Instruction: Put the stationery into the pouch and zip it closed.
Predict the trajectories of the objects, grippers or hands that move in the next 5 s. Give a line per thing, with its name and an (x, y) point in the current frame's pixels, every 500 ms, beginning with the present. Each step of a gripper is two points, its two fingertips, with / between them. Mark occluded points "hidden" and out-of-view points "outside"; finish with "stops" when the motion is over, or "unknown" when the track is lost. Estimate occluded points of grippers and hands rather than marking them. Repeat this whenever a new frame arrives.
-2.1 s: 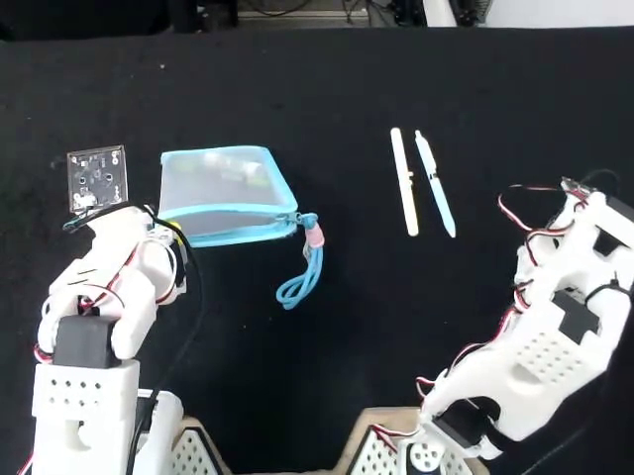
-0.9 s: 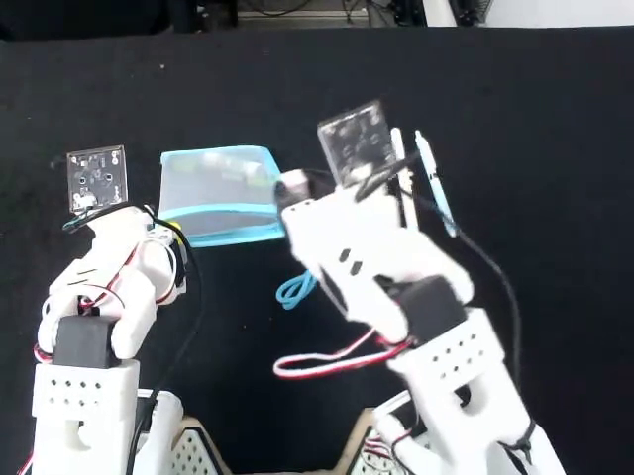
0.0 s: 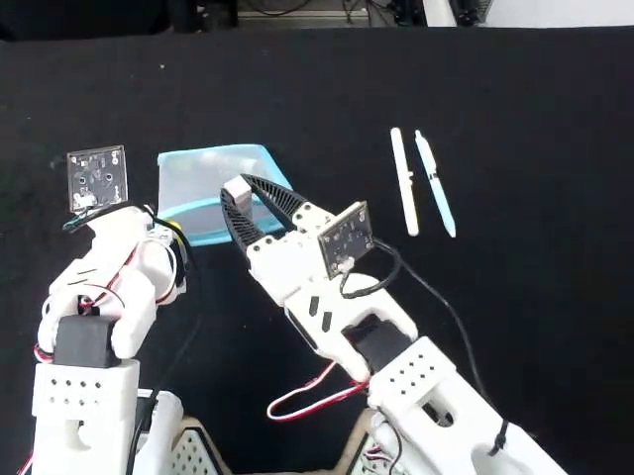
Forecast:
blue mesh zipper pouch: (224, 194) (218, 194) (217, 199) (218, 197) (219, 193) (219, 194) (216, 198) (210, 199) stops
pink and white eraser: (238, 193) (236, 194) (258, 222) (259, 245) (241, 242) (233, 214) (230, 213) (227, 224) (227, 231) (235, 236) (232, 234)
right gripper: (224, 190)/(243, 175) (222, 192)/(240, 177) (244, 221)/(262, 205) (243, 244)/(261, 226) (226, 243)/(244, 222) (218, 215)/(236, 196) (216, 213)/(234, 196) (213, 226)/(236, 204) (212, 234)/(235, 211) (214, 237)/(233, 220) (210, 233)/(227, 216)

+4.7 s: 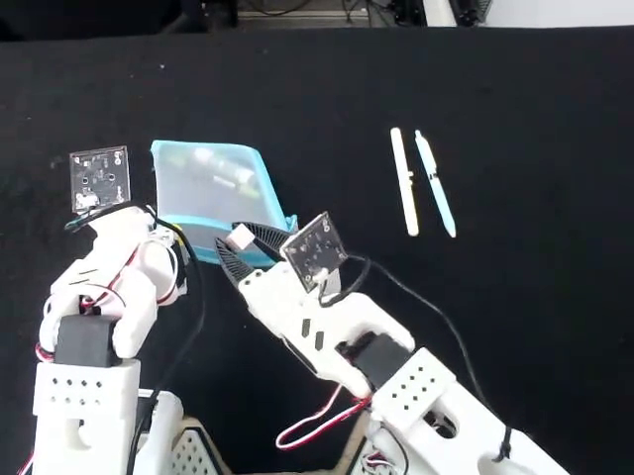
blue mesh zipper pouch: (215, 203) (206, 196) stops
pink and white eraser: (240, 238) (227, 231) (216, 215) (194, 188) (180, 175) stops
white pen: (404, 182) (404, 182) (404, 182) (404, 182) (404, 182) (404, 182) (404, 182) (404, 182) (398, 195) (389, 217) (379, 240)
right gripper: (216, 238)/(234, 224) (207, 230)/(222, 211) (211, 230)/(227, 209) (278, 199)/(301, 185) (384, 176)/(412, 173) (422, 176)/(451, 177) (411, 178)/(442, 178) (400, 181)/(433, 179) (389, 187)/(418, 183) (377, 194)/(400, 190) (365, 202)/(382, 197)

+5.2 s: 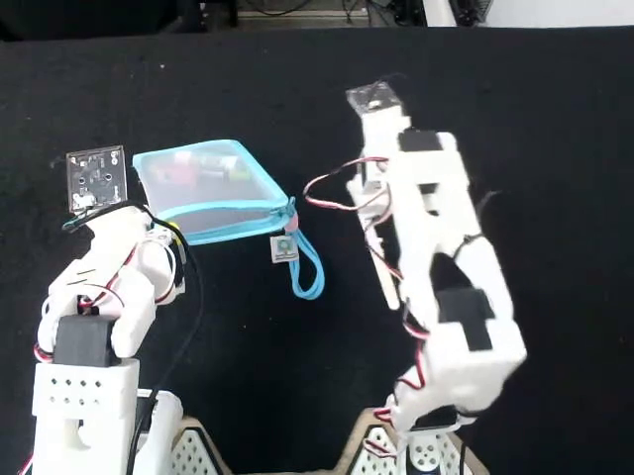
white pen: (375, 248) (375, 251) (343, 242) (303, 231) (263, 219) (237, 220) (230, 218) (221, 197) stops
right gripper: (361, 205)/(374, 200) (358, 207)/(372, 202) (331, 209)/(345, 200) (298, 211)/(313, 198) (264, 212)/(280, 195) (238, 225)/(253, 209) (238, 241)/(259, 219) (283, 224)/(329, 189) (386, 174)/(437, 164) (421, 148)/(468, 145) (416, 146)/(453, 141)

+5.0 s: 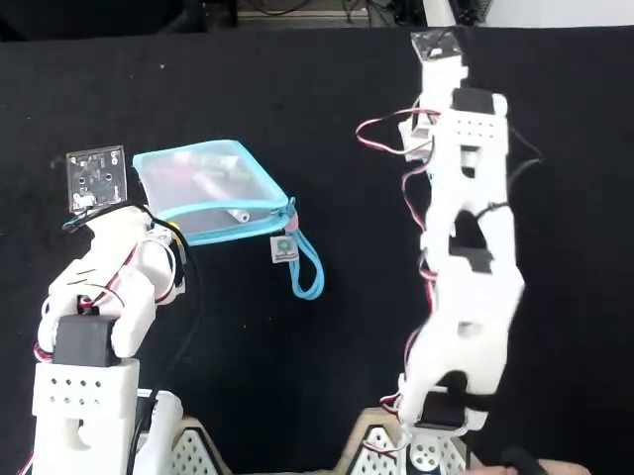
light blue pen: (435, 183) (435, 183) (432, 188) (416, 210) (400, 233) (396, 246) (401, 270) (393, 284) (388, 278) (387, 275) (355, 257)
right gripper: (416, 146)/(453, 141) (418, 150)/(443, 145) (416, 158)/(431, 153) (399, 179)/(414, 174) (383, 201)/(397, 196) (378, 213)/(392, 207) (381, 233)/(394, 227) (371, 245)/(385, 239) (364, 241)/(378, 236) (364, 237)/(377, 231) (336, 225)/(352, 216)

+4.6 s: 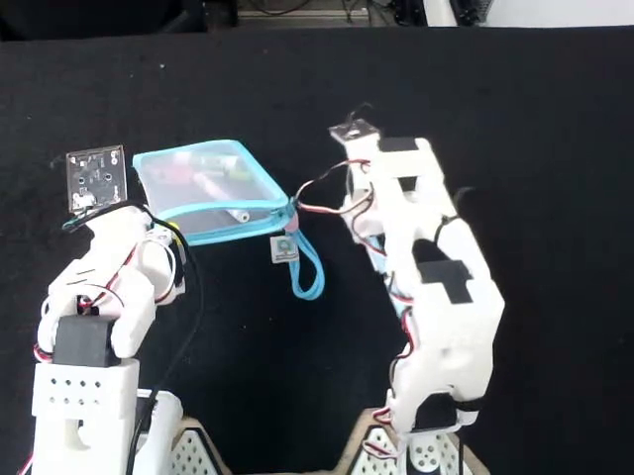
light blue pen: (386, 274) (347, 252) (308, 231) (269, 209) (265, 208) (261, 208) (254, 212) (247, 215) (242, 209) (237, 203) (230, 200)
right gripper: (364, 237)/(377, 231) (329, 222)/(345, 212) (295, 207)/(313, 194) (261, 192)/(280, 175) (257, 197)/(276, 181) (253, 202)/(271, 186) (250, 216)/(267, 200) (250, 229)/(268, 213) (266, 232)/(293, 212) (282, 234)/(317, 211) (284, 233)/(320, 210)

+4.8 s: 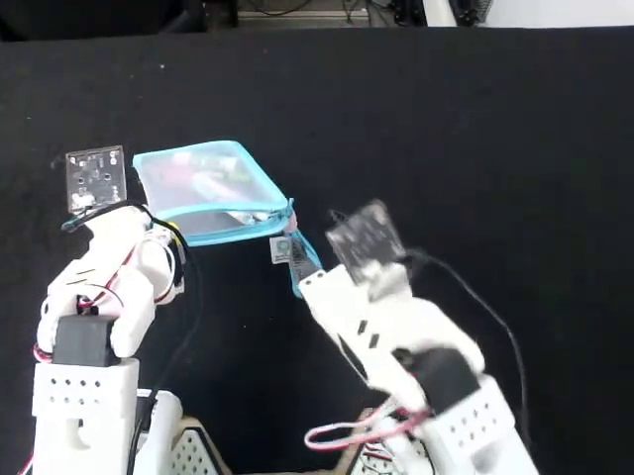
blue mesh zipper pouch: (209, 193) (198, 195) (187, 197) (178, 198) (178, 196) (182, 190) (195, 195) (211, 199) (217, 206) (218, 204) (213, 196)
pink and white eraser: (176, 174) (172, 180) (168, 186) (165, 192) (168, 195) (169, 190) (180, 195) hidden hidden hidden hidden
white pen: (222, 199) (213, 201) (204, 202) (197, 202) (202, 194) (206, 186) (216, 194) (226, 194) (227, 202) stops
light blue pen: (234, 200) (224, 201) (213, 202) (206, 201) (212, 192) (219, 184) (225, 192) (232, 191) (233, 197) (236, 200) (238, 200)
left gripper: (172, 224)/(160, 217) (156, 222)/(143, 217) (140, 221)/(126, 218) (125, 217)/(111, 216) (118, 205)/(104, 206) (116, 189)/(102, 189) (135, 186)/(123, 182) (148, 186)/(136, 180) (154, 189)/(142, 183) (158, 187)/(145, 181) (160, 178)/(146, 172)
right gripper: (292, 236)/(332, 211) (272, 228)/(302, 209) (252, 221)/(272, 207) (238, 214)/(250, 202) (250, 203)/(263, 188) (262, 188)/(275, 169) (266, 189)/(281, 172) (272, 178)/(287, 161) (273, 184)/(287, 167) (274, 189)/(288, 171) (276, 188)/(289, 169)

